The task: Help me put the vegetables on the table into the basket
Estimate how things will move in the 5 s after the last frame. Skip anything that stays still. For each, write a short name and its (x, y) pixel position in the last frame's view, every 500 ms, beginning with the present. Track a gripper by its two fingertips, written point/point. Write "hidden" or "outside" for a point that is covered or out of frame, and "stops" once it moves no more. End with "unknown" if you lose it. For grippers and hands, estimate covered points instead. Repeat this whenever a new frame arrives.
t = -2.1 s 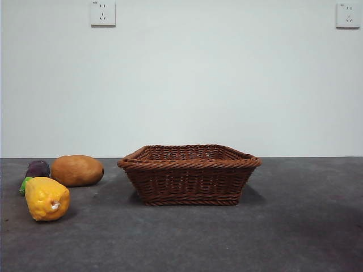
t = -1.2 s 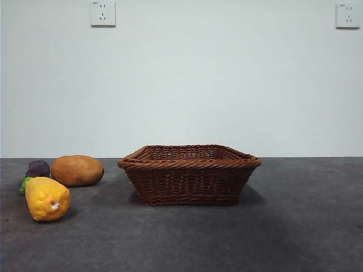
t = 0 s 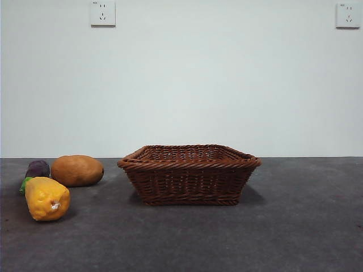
brown wicker basket: (189, 175) (189, 175) (189, 175) (189, 175) (189, 175) (196, 175) (218, 77) (248, 8) (264, 2) stops
bumpy yellow vegetable: (47, 199) (47, 199) (47, 199) (47, 199) (47, 199) (47, 199) (47, 199) (47, 199) (47, 199) (47, 199) (38, 194)
left gripper: outside outside outside outside (0, 48)/(22, 20) (0, 55)/(20, 29) (0, 82)/(22, 59) (0, 152)/(67, 128) (0, 200)/(75, 181) (6, 212)/(73, 192) (24, 196)/(62, 194)
right gripper: outside outside (263, 39)/(307, 70) (222, 112)/(265, 129) (217, 155)/(252, 162) (225, 158)/(235, 160) (238, 58)/(243, 58) outside outside outside outside

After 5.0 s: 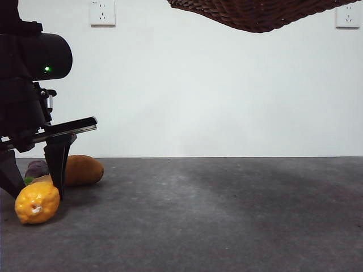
brown wicker basket: (262, 1) (269, 65) (231, 151) (217, 146) (219, 151) (222, 151) (229, 137) (247, 93) (255, 88) (254, 87) (256, 101)
bumpy yellow vegetable: (38, 201) (44, 56) (64, 3) (212, 96) (229, 119) (225, 135) (234, 122) (258, 82) (275, 76) (273, 75) (274, 90)
brown potato: (77, 171) (77, 171) (77, 171) (77, 171) (77, 171) (77, 171) (77, 171) (77, 171) (77, 171) (78, 169) (80, 141)
left gripper: (24, 203)/(61, 200) (24, 54)/(71, 52) outside (196, 107)/(237, 86) (209, 131)/(247, 105) (178, 123)/(232, 73) (68, 75)/(99, 56) (68, 139)/(70, 135) (82, 168)/(85, 163) (82, 182)/(84, 176) (89, 150)/(91, 143)
right gripper: outside (279, 39)/(286, 39) (254, 112)/(261, 110) (246, 112)/(254, 110) (246, 112)/(254, 110) (247, 112)/(255, 110) (249, 100)/(257, 99) (265, 59)/(273, 58) (278, 53)/(286, 52) (277, 51)/(285, 50) (278, 65)/(286, 64)

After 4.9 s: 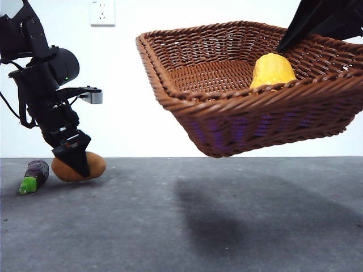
brown wicker basket: (254, 86) (262, 137) (247, 149) (236, 151) (233, 153) (235, 154) (234, 152) (234, 153) (233, 159) (181, 171) (152, 176)
bumpy yellow vegetable: (273, 75) (275, 125) (251, 136) (242, 135) (241, 135) (244, 136) (242, 135) (244, 136) (242, 143) (198, 157) (177, 158)
brown potato: (79, 167) (84, 78) (155, 26) (169, 99) (176, 129) (179, 133) (178, 132) (180, 133) (181, 143) (145, 152) (121, 152)
purple eggplant with green stem: (35, 176) (35, 176) (35, 176) (35, 176) (35, 176) (35, 176) (35, 176) (36, 174) (52, 121) (94, 37) (143, 98)
left gripper: (87, 177)/(89, 171) (97, 82)/(98, 76) (164, 28)/(163, 19) (177, 114)/(175, 102) (145, 68)/(166, 56) (41, 52)/(86, 51) (16, 148)/(65, 149) (21, 179)/(58, 180) (46, 116)/(68, 120) (86, 36)/(116, 34) (133, 99)/(167, 98)
right gripper: (277, 51)/(285, 50) (280, 98)/(288, 97) (264, 115)/(272, 113) (253, 115)/(261, 113) (250, 114)/(258, 113) (250, 115)/(258, 113) (248, 112)/(256, 110) (249, 112)/(257, 111) (250, 118)/(258, 117) (222, 139)/(229, 138) (205, 139)/(213, 138)

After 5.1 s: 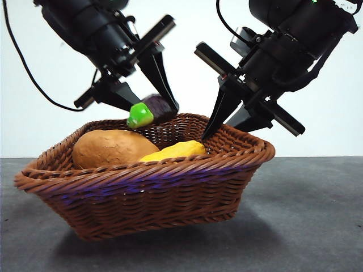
brown wicker basket: (146, 177) (151, 183) (163, 148) (260, 113) (313, 140) (309, 180) stops
bumpy yellow vegetable: (173, 159) (176, 163) (182, 128) (269, 100) (322, 131) (318, 173) stops
brown potato: (116, 152) (117, 159) (124, 127) (217, 99) (275, 128) (273, 162) stops
purple eggplant with green stem: (153, 111) (169, 134) (177, 110) (258, 85) (308, 117) (307, 158) stops
left gripper: (143, 112)/(177, 111) (155, 127)/(189, 103) outside outside outside outside outside outside outside outside outside
right gripper: (202, 139)/(210, 138) (202, 143)/(210, 142) (207, 114)/(215, 114) (282, 87)/(289, 87) (331, 119)/(337, 119) (326, 164)/(333, 164) (323, 156)/(336, 158) (312, 100)/(351, 117) outside outside outside

